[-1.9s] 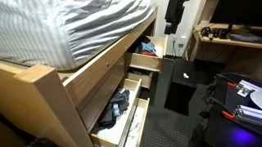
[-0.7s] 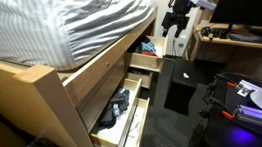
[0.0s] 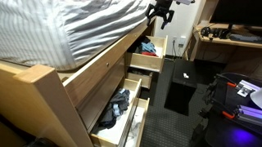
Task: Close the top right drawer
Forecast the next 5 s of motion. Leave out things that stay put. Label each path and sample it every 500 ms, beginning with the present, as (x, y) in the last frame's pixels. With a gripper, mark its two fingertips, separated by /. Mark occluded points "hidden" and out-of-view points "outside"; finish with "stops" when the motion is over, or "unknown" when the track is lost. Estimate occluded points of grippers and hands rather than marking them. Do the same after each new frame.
gripper: (161, 28)/(148, 26) (180, 34)/(168, 33) (188, 34)/(176, 34) (187, 41)/(177, 42) (182, 44)/(172, 45) (173, 59)/(163, 60) (174, 58)/(164, 60) (180, 58)/(170, 60) (175, 58)/(165, 60) (169, 55)/(160, 55) (174, 49)/(164, 47)

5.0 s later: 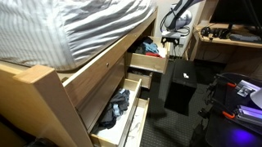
wooden drawer with blue and red clothes: (149, 55) (149, 55) (149, 55) (149, 55) (148, 54) (145, 54) (143, 54) (138, 53) (128, 51) (124, 51) (124, 51)
gripper: (174, 49)/(164, 47) (189, 50)/(178, 52) (191, 50)/(180, 53) (185, 58)/(176, 62) (184, 60)/(174, 63) (176, 62)/(166, 62) (174, 63)/(165, 63) (165, 61)/(157, 58) (150, 61)/(140, 61) (151, 62)/(141, 62) (151, 63)/(142, 63)

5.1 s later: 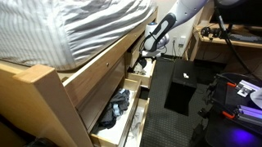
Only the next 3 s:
gripper: (151, 63)/(142, 63) (151, 57)/(142, 55) (150, 51)/(143, 47) (148, 54)/(141, 51) (143, 57)/(136, 53) (143, 54)/(137, 49) (137, 56)/(130, 51)

